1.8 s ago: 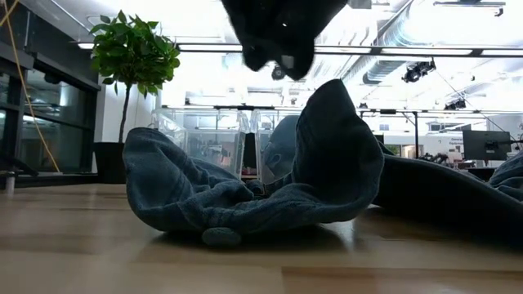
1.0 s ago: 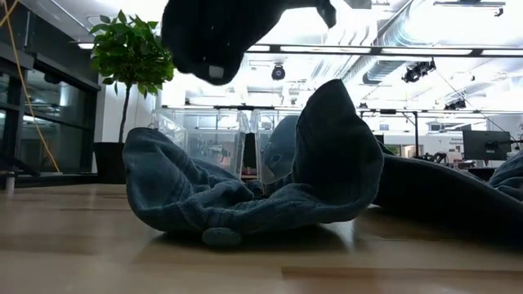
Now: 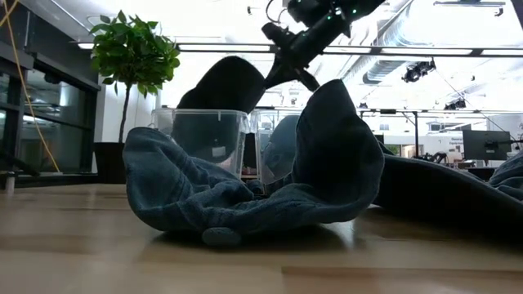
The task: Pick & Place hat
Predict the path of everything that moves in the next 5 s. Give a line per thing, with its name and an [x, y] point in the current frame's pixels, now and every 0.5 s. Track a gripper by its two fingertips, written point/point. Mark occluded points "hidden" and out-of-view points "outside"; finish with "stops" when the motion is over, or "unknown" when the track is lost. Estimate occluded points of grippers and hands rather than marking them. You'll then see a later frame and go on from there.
dark blue baseball cap: [217, 113] [216, 122] [214, 131] [212, 155] stops
robot's left gripper: outside outside outside outside outside outside outside outside outside [102, 22]/[102, 22] [106, 33]/[106, 33]
robot's right gripper: [264, 86]/[264, 86] [265, 95]/[265, 95] [262, 93]/[265, 96] [255, 81]/[261, 89] [291, 45]/[291, 54] [356, 64]/[353, 75] [386, 66]/[384, 77] [387, 47]/[385, 59] [397, 41]/[393, 54] [411, 38]/[404, 51] [407, 42]/[400, 54]

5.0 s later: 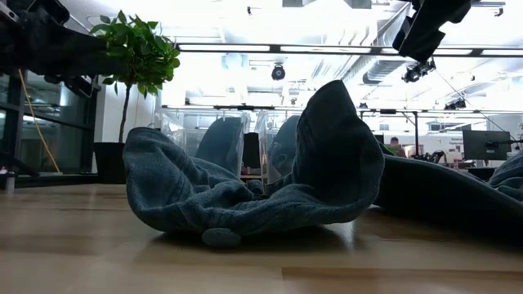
robot's right gripper: [407, 42]/[400, 54] [385, 44]/[379, 55] [382, 66]/[375, 75] [405, 95]/[395, 103] [439, 120]/[440, 130] [466, 140]/[476, 147] [470, 125]/[491, 136] [471, 99]/[519, 120] [500, 95]/outside [515, 136]/outside outside

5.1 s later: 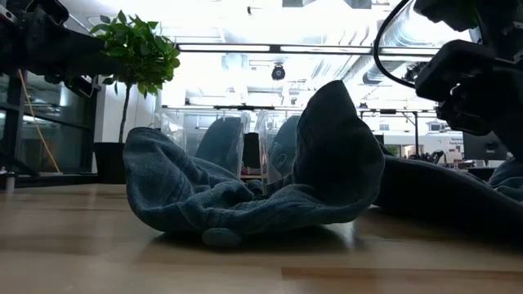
blue denim cap: [474, 194] [469, 198] [413, 129] [380, 79] [443, 106] [487, 131] [453, 160] [430, 178] [425, 176] stops
robot's right gripper: outside outside [468, 95]/[469, 96] [387, 47]/[387, 47] [438, 81]/[439, 82] outside [447, 178]/[445, 178] [373, 157]/[367, 156] [378, 150]/[357, 143] [431, 90]/[393, 102] [496, 107]/[432, 111]

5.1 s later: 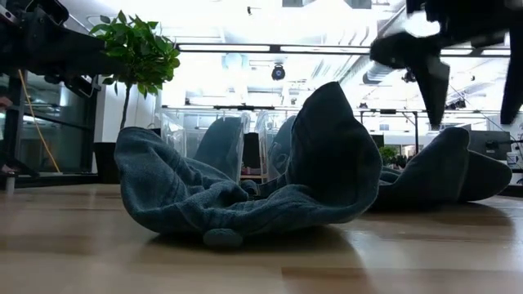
blue denim cap: [425, 174] [425, 174] [426, 166] [419, 149] [370, 79] [309, 68] [250, 63] [215, 92] [210, 117] [212, 125] [214, 130]
robot's right gripper: [505, 124]/[439, 126] [482, 184]/[431, 173] [448, 176]/[444, 175] [443, 153]/[441, 153] [391, 75]/[390, 74] [322, 46]/[321, 45] [264, 47]/[264, 46] [244, 87]/[244, 86] [236, 100]/[236, 99] [236, 100]/[233, 94] [237, 103]/[231, 91]

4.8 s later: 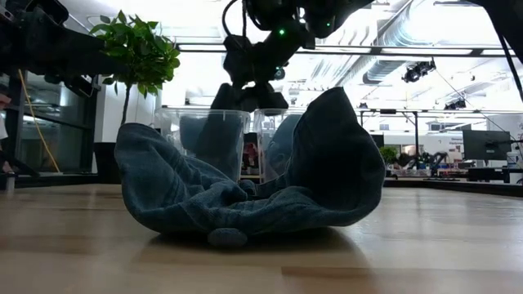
crumpled blue denim cap: [253, 178] [253, 178] [253, 178] [253, 178] [253, 178] [253, 178] [253, 178] [248, 177] [242, 175] [238, 174] [241, 178]
robot's right gripper: [236, 102]/[232, 94] [237, 97]/[231, 82] [251, 62]/[248, 47] outside outside outside [380, 36]/[391, 82] [348, 69]/[365, 112] [312, 117]/[340, 160] [270, 115]/[303, 154] [266, 139]/[297, 174]

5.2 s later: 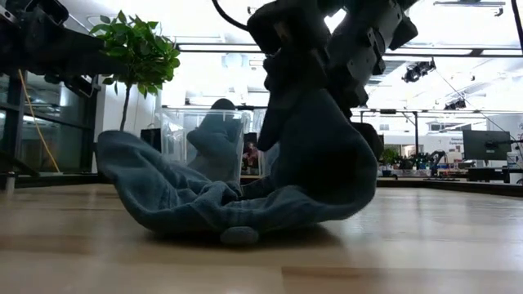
crumpled blue denim cap: [243, 180] [245, 182] [247, 185] [239, 185] [195, 88] [211, 32] [228, 30] [215, 51] [193, 77] [202, 95] [211, 112]
robot's right gripper: [265, 145]/[294, 179] [262, 154]/[293, 185] [281, 168]/[294, 179] [278, 165]/[279, 167] [246, 81]/[247, 82] [251, 25]/[252, 26] [259, 34]/[260, 35] [235, 52]/[235, 53] [221, 68]/[221, 69] [229, 88]/[230, 88] [242, 100]/[243, 100]

